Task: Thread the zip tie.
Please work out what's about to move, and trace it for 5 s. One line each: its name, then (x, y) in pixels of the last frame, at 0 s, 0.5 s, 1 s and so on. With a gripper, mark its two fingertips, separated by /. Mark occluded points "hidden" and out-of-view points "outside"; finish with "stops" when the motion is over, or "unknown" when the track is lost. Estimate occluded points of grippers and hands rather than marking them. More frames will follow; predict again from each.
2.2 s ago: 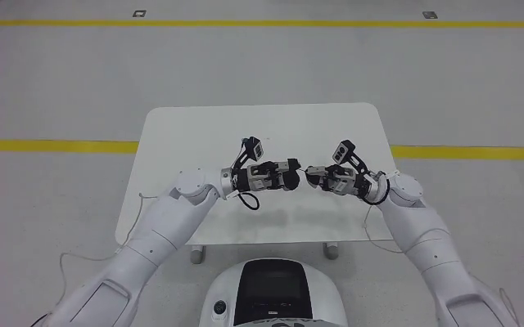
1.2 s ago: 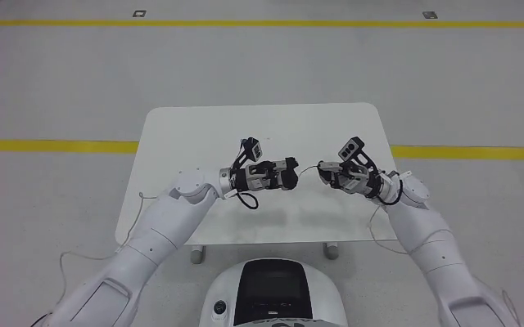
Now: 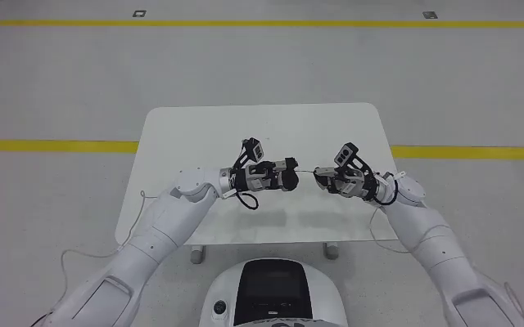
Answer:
black zip tie: (306, 171) (304, 174) (304, 176) (304, 178) (304, 181) (303, 182) (303, 184) (304, 186) stops
robot's left gripper: (297, 179)/(295, 163) (298, 181)/(296, 164) (300, 183)/(299, 167) (299, 182)/(298, 166) (299, 183)/(298, 167) (300, 186)/(301, 172) (301, 189)/(302, 175) (300, 188)/(301, 174) (301, 189)/(302, 177) (302, 191)/(303, 181) (302, 192)/(304, 182)
robot's right gripper: (313, 172)/(313, 173) (309, 178)/(309, 178) (305, 180)/(305, 180) (308, 177)/(307, 178) (307, 182)/(307, 182) (304, 182)/(304, 183) (303, 185)/(302, 185) (305, 187)/(305, 187) stops

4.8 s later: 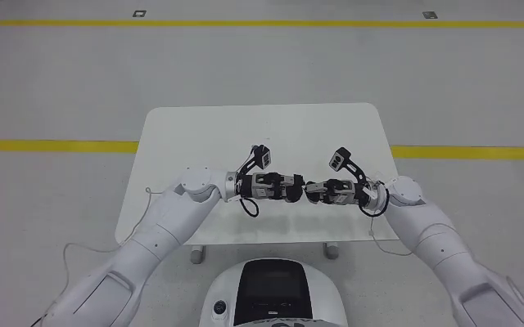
black zip tie: (304, 188) (304, 189) (305, 190) (305, 190) (304, 190) (304, 190) (304, 190) (303, 188) (300, 177) (299, 172) (300, 172)
robot's left gripper: (302, 191)/(303, 181) (303, 193)/(305, 184) (304, 193)/(306, 187) (304, 191)/(305, 188) (304, 191)/(305, 190) (305, 190)/(305, 190) (304, 190)/(304, 190) (304, 187)/(304, 187) (301, 175)/(301, 175) stops
robot's right gripper: (304, 189)/(304, 190) (304, 189)/(304, 189) (304, 189)/(304, 189) (303, 190)/(303, 190) (303, 189)/(303, 190) (303, 190)/(303, 190) (308, 183)/(302, 193) (329, 160)/(308, 187) (329, 160)/(308, 187) (329, 159)/(308, 187) (338, 168)/(348, 179)

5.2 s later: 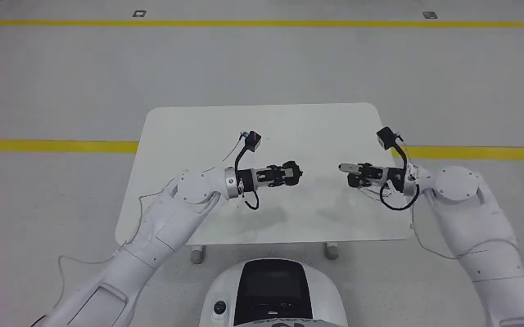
robot's right gripper: (339, 166)/(348, 178) (353, 171)/(388, 174) (351, 181)/(388, 180) (362, 187)/(401, 174) (366, 189)/(405, 177) (367, 194)/(405, 180) (373, 192)/(409, 175) (378, 189)/(383, 186) (376, 188)/(376, 188) (369, 190)/(374, 187) (368, 191)/(374, 188)

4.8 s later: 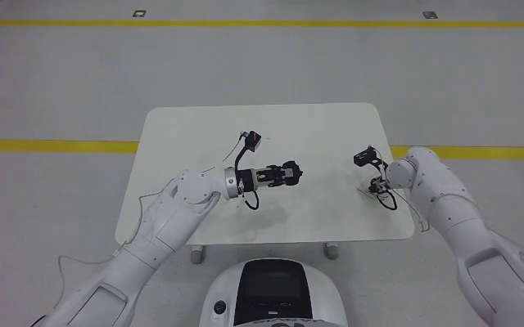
black zip tie: (377, 193) (377, 193) (377, 193) (377, 193) (377, 193) (376, 191) (376, 187) (378, 183) (380, 181) (382, 180) (383, 171)
robot's right gripper: (368, 191)/(374, 188) (368, 188)/(375, 185) (369, 193)/(383, 184) (370, 192)/(378, 187) (369, 190)/(377, 185) (369, 191)/(377, 186) (373, 188)/(374, 188) (375, 183)/(376, 183) (379, 182)/(379, 181) (379, 179)/(379, 179) (376, 167)/(377, 167)

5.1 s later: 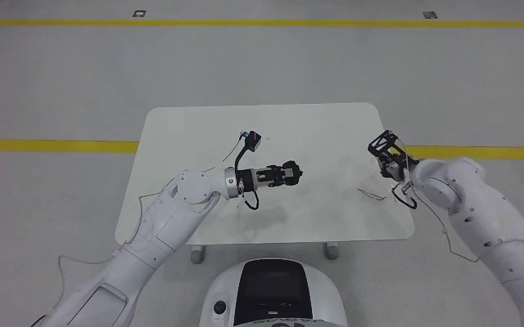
black zip tie: (300, 172) (300, 172) (300, 172) (300, 172) (300, 172) (300, 172) (300, 172) (302, 172) (314, 160) (324, 151) (330, 148)
black zip tie: (383, 168) (386, 158) (374, 147) (367, 145) (368, 141) (373, 133) (376, 126) (375, 125) (374, 125) (374, 123) (376, 121)
robot's left gripper: (300, 172)/(300, 171) (300, 172)/(300, 171) (300, 172)/(300, 171) (300, 172)/(300, 171) (300, 172)/(300, 171) (300, 172)/(300, 171) (300, 172)/(300, 171) (301, 171)/(301, 171) (312, 160)/(312, 160) (322, 151)/(322, 150) (329, 147)/(329, 147)
robot's right gripper: (377, 162)/(378, 162) (379, 157)/(379, 156) (372, 149)/(373, 149) (364, 146)/(364, 145) (362, 145)/(363, 144) (371, 136)/(371, 135) (371, 127)/(371, 127) stops

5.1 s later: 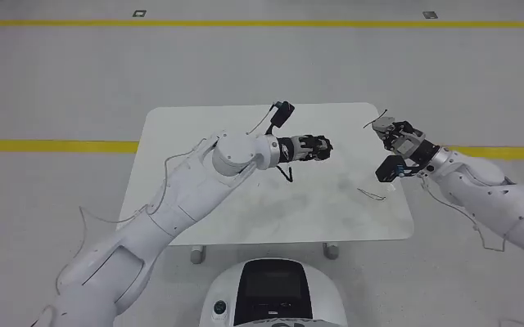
black zip tie: (331, 148) (334, 146) (337, 147) (350, 140) (353, 136) (356, 134) stops
robot's left gripper: (330, 146)/(330, 146) (332, 145)/(332, 145) (336, 145)/(337, 145) (348, 138)/(349, 138) (352, 134)/(352, 134) (354, 133)/(355, 133) stops

